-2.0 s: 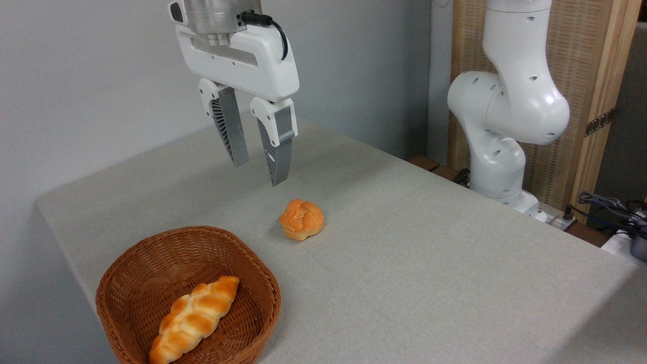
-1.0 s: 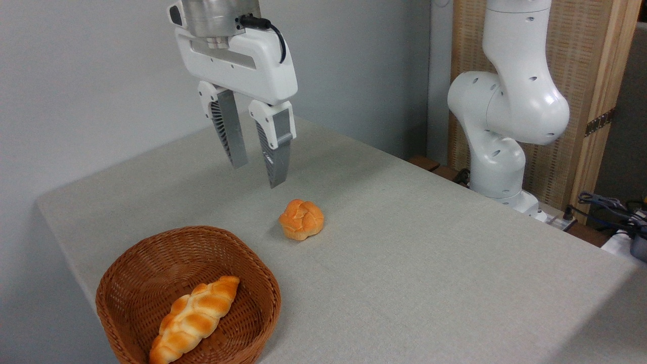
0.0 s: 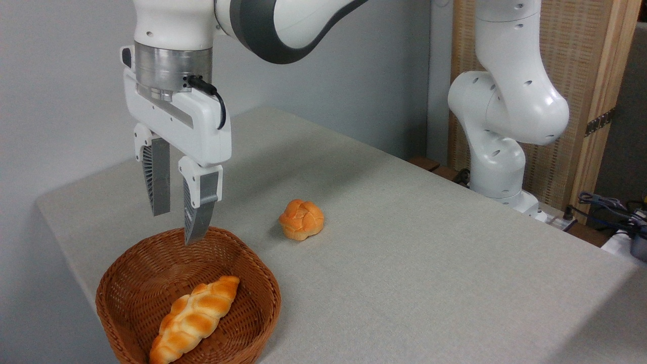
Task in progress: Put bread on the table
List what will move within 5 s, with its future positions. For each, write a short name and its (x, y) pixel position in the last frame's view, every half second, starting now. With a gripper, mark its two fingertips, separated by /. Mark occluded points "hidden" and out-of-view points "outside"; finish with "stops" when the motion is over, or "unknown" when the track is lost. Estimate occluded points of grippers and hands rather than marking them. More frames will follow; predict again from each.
long braided bread: (194, 320) (194, 320) (194, 320) (194, 320) (194, 320) (194, 320) (193, 320) (191, 320) (193, 320) (192, 313) (196, 280)
robot gripper: (162, 213)/(193, 243) (160, 215)/(190, 244) (157, 217)/(187, 246) (157, 228)/(187, 258) (166, 276)/(197, 306) (178, 296)/(209, 322) (184, 304)/(215, 330) (186, 308)/(216, 333) (192, 313)/(209, 325) (193, 307)/(202, 313) (195, 273)/(205, 279)

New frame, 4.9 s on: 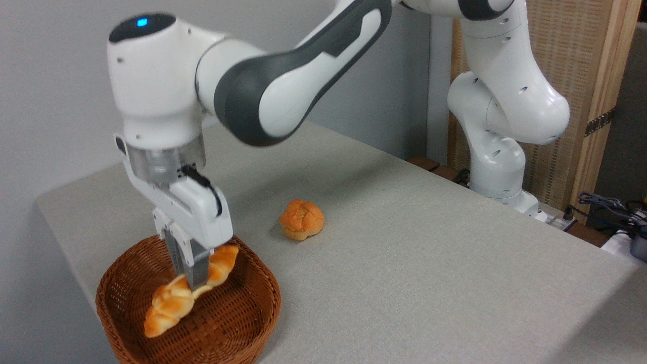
long braided bread: (189, 289) (221, 242) (282, 217) (306, 223) (331, 228) (332, 237) (329, 243) stops
robot gripper: (189, 283)/(199, 289) (219, 235)/(229, 241) (279, 211)/(288, 217) (302, 215)/(312, 221) (325, 218)/(336, 225) (332, 213)/(348, 228) (321, 202)/(345, 225) (288, 173)/(318, 198) (251, 152)/(284, 176) (237, 158)/(271, 183) (240, 164)/(273, 188)

